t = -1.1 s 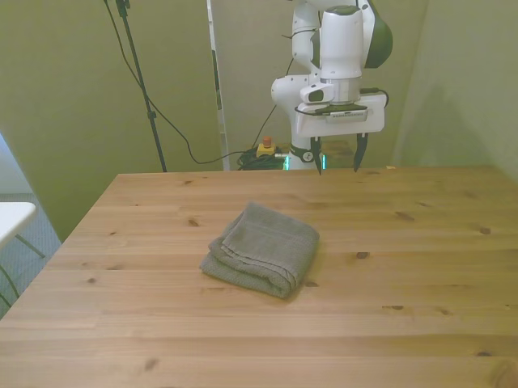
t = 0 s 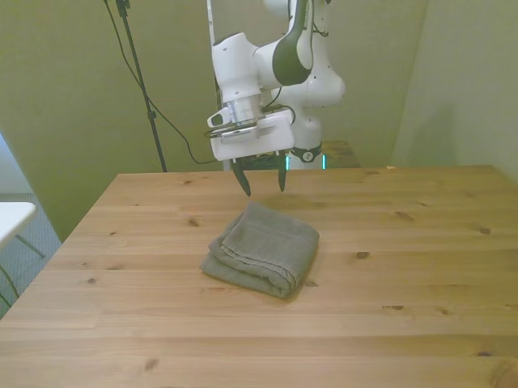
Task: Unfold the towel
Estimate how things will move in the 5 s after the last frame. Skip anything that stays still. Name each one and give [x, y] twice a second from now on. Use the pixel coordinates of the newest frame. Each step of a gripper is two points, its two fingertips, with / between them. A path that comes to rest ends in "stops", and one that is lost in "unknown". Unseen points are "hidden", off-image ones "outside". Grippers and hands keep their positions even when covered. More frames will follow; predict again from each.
gray towel: [262, 251] [262, 251] [262, 251] [262, 251] [262, 251] [262, 251] [262, 253] [261, 252] [265, 247] [272, 249] [277, 252]
gripper: [247, 194]/[277, 190] [236, 211]/[265, 203] [241, 211]/[270, 200] [241, 215]/[270, 204] [240, 219]/[269, 207] [241, 219]/[269, 209] [251, 215]/[255, 214] [250, 208]/[250, 208] [268, 195]/[268, 195] [293, 198]/[293, 198] [314, 199]/[314, 199]

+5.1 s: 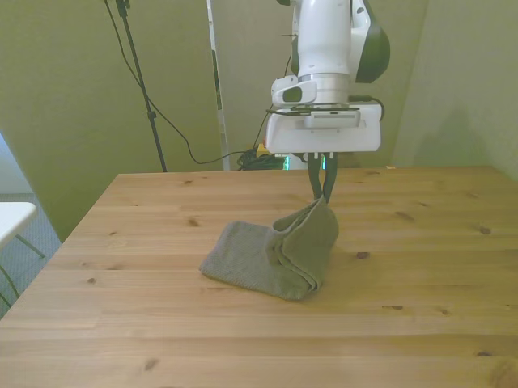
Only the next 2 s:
gray towel: [278, 253] [285, 257] [290, 258] [299, 264] [312, 272]
gripper: [321, 201]/[321, 201] [346, 202]/[346, 202] [341, 201]/[349, 201] [338, 201]/[359, 201] [341, 178]/[376, 180]

